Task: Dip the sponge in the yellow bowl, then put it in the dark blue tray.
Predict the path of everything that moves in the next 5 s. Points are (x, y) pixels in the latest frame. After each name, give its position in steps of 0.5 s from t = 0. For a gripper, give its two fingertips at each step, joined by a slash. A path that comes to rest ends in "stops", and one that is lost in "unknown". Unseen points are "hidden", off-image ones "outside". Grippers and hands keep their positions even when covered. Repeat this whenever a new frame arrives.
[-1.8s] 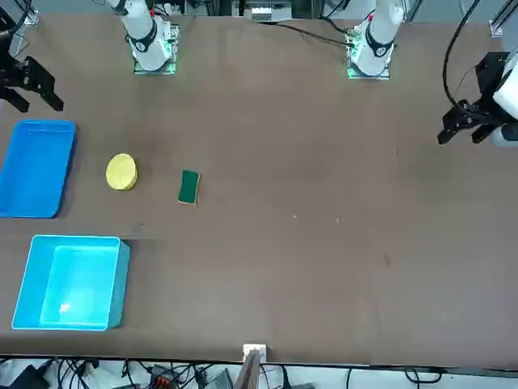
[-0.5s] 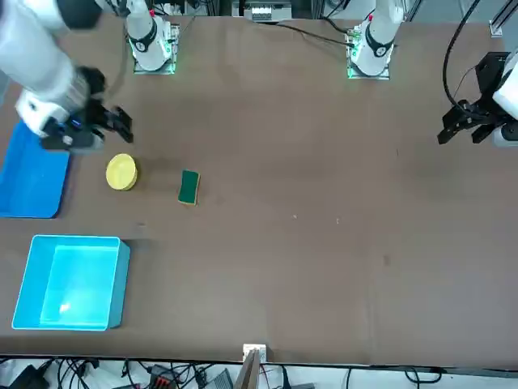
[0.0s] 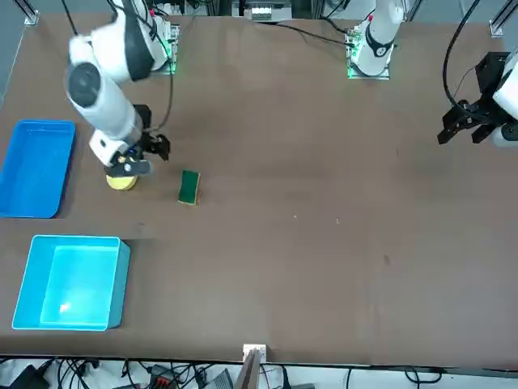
green and yellow sponge: (189, 187) (189, 187) (189, 187) (189, 187) (189, 187) (189, 187) (189, 187) (189, 187) (189, 186) (180, 177) (148, 166)
left gripper: (166, 160)/(141, 159) (189, 177)/(167, 175) (200, 183)/(178, 182) (201, 185)/(180, 184) (201, 187)/(180, 185) (201, 188)/(180, 186) (200, 189)/(180, 187) (195, 188)/(185, 186) (193, 187)/(185, 186) (186, 177)/(176, 176) (154, 166)/(144, 164)

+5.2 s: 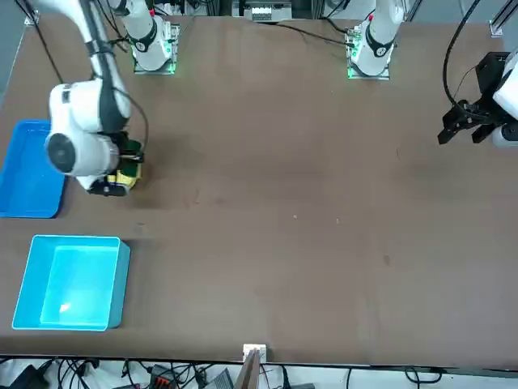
green and yellow sponge: (131, 160) (123, 156) (121, 155) (120, 157) (119, 160) (118, 162) (119, 165) stops
left gripper: (138, 160)/(128, 158) (130, 156)/(120, 155) (128, 156)/(117, 155) (127, 158)/(117, 157) (126, 161)/(115, 160) (125, 164)/(115, 162) (126, 166)/(116, 165) stops

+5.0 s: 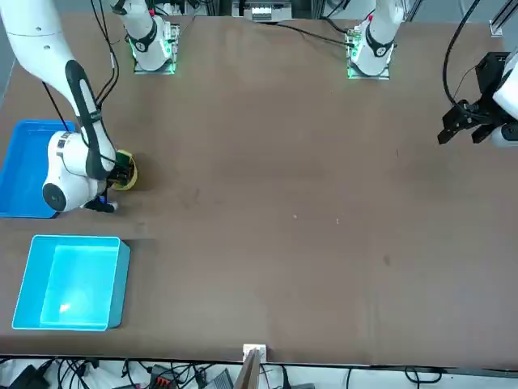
green and yellow sponge: (121, 168) (119, 166) (111, 164) (80, 161) (50, 158) (19, 155) (25, 161) (31, 167) (34, 170) stops
left gripper: (129, 169)/(118, 168) (126, 169)/(116, 167) (119, 166)/(108, 165) (89, 162)/(78, 160) (59, 158)/(47, 156) (29, 154)/(17, 152) (35, 161)/(22, 159) (40, 168)/(26, 166) (33, 166)/(15, 165) (17, 155)/(0, 155) (34, 140)/(6, 141)

